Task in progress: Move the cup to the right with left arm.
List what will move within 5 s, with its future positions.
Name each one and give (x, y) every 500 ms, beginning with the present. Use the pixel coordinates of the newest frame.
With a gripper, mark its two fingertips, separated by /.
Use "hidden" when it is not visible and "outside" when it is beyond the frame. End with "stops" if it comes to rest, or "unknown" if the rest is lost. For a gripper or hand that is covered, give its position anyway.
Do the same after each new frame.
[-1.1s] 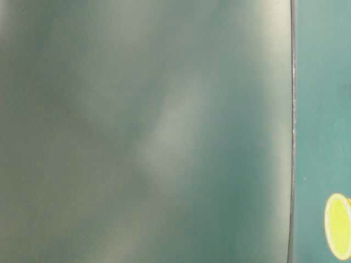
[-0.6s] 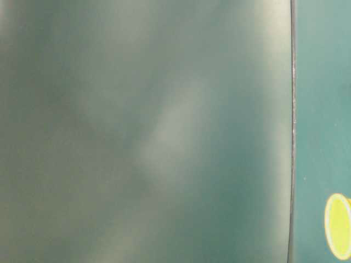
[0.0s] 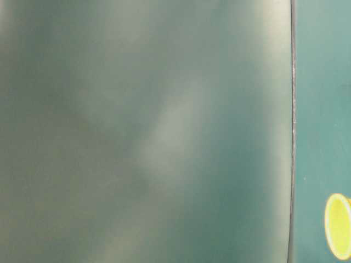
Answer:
yellow plastic cup: (342, 226) (342, 226) (343, 225) (343, 224) (343, 215) (341, 210) (312, 158) (283, 105) (273, 25) hidden hidden
black robot gripper: outside outside outside (350, 258)/(346, 230) (350, 243)/(343, 211) (350, 233)/(340, 209) (321, 166)/(306, 157) (291, 99)/(271, 104) (280, 9)/(263, 24) outside outside

